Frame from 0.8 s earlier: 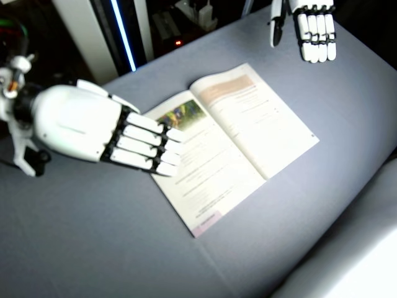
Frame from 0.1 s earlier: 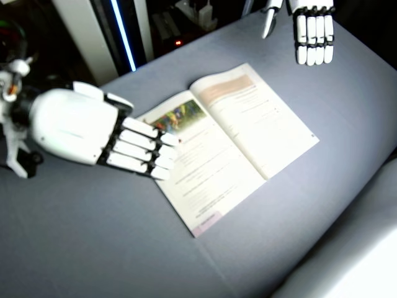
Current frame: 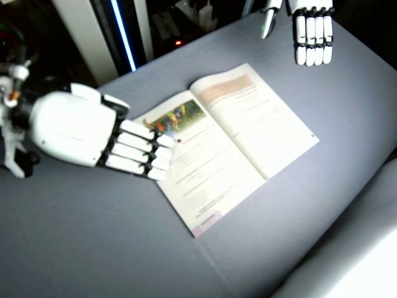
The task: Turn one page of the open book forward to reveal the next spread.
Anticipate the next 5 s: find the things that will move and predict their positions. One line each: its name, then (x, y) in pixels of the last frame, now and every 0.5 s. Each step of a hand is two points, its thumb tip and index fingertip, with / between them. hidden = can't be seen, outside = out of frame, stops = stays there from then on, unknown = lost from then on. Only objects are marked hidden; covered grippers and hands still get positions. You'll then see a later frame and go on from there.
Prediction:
printed book page: (192, 158) (192, 158) (192, 158) (194, 158) (205, 150) (217, 141) (228, 133) (239, 128) (249, 124) (255, 121) (259, 118)
left white robot hand: (129, 109)/(174, 143) (120, 127)/(160, 162) (126, 131)/(166, 166) (131, 130)/(171, 160) (149, 124)/(190, 152) (167, 118)/(209, 144) (185, 112)/(228, 137) (210, 106)/(250, 127) (234, 100)/(273, 117) (252, 87)/(295, 103) (268, 68)/(316, 86)
right white robot hand: (263, 39)/(300, 65) (262, 41)/(298, 68) (261, 43)/(294, 70) (261, 43)/(295, 70) (261, 44)/(294, 71) (262, 45)/(294, 72) (262, 45)/(294, 73) (264, 43)/(299, 69) (267, 41)/(304, 65) (269, 37)/(307, 61) (270, 33)/(310, 55)

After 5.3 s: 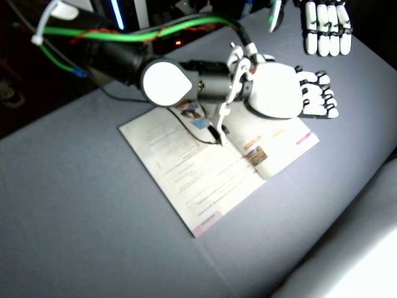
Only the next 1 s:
left white robot hand: (274, 59)/(329, 79) (275, 68)/(343, 107) (230, 63)/(305, 112)
right white robot hand: (271, 32)/(311, 54) (269, 29)/(310, 51) (290, 15)/(341, 32)

